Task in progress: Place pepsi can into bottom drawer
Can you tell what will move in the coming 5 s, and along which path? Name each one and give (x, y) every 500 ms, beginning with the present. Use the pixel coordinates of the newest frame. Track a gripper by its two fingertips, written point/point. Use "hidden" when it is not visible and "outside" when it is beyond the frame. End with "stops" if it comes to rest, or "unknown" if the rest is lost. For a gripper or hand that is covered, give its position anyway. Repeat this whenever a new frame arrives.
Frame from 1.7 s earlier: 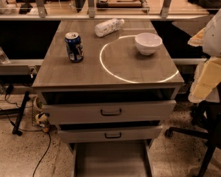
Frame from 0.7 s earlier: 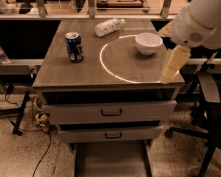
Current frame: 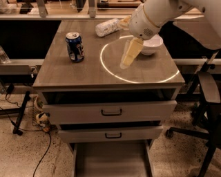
blue pepsi can: (74, 47) (74, 47) (74, 47) (74, 47) (74, 47) (74, 48) (79, 46) (89, 45) (109, 54) (119, 62) (127, 78)
robot gripper: (123, 67)/(118, 25) (113, 66)/(109, 25) (102, 65)/(100, 25) (89, 63)/(88, 25) (74, 60)/(78, 27) (71, 54)/(76, 35) (74, 50)/(80, 36) (83, 49)/(92, 34) (103, 59)/(114, 40) (113, 68)/(125, 49) (121, 84)/(132, 65)

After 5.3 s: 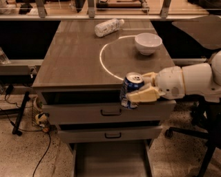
blue pepsi can: (132, 91) (138, 107) (142, 122) (140, 126) (134, 140) (130, 148) (127, 154) (124, 157) (122, 159) (119, 160) (117, 161)
robot gripper: (127, 96)/(136, 78) (134, 113)/(142, 94) (138, 129)/(145, 110) (136, 133)/(143, 114) (129, 148)/(136, 129) (126, 155)/(130, 138) (123, 161)/(128, 145) (120, 164)/(124, 148) (117, 165)/(122, 151) (115, 166)/(119, 153) (113, 167)/(117, 154)

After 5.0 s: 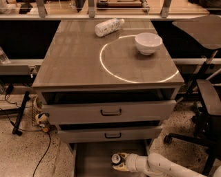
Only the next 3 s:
robot gripper: (113, 167)/(117, 154) (111, 166)/(115, 153) (110, 164)/(114, 152) (109, 165)/(114, 150) (111, 171)/(119, 147) (115, 175)/(125, 146) (123, 176)/(135, 146)

